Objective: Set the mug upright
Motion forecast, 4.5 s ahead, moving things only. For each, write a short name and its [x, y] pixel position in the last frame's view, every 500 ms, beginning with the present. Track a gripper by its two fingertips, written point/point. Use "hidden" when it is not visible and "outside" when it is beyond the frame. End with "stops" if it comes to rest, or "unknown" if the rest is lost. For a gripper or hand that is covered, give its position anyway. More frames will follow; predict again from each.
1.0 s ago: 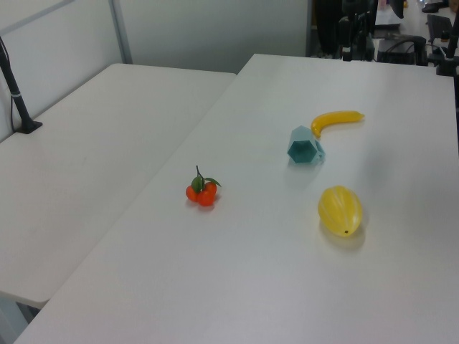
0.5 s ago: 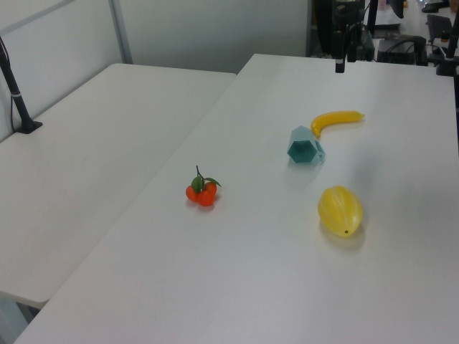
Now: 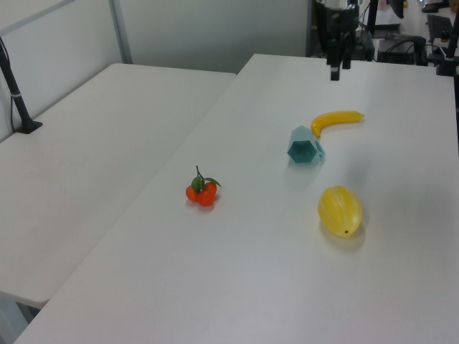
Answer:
teal hexagonal mug: [305, 145] [305, 145] [305, 145] [303, 143] [300, 142] [296, 144] [296, 142] [295, 136] stops
black robot gripper: [335, 80]/[346, 68] [309, 125]/[319, 103] [298, 148]/[305, 129] [299, 147]/[303, 137] [298, 142]/[301, 135] [297, 136]/[299, 130] [300, 131]/[304, 124] [302, 123]/[309, 116] [303, 101]/[318, 87] [337, 61]/[352, 50]

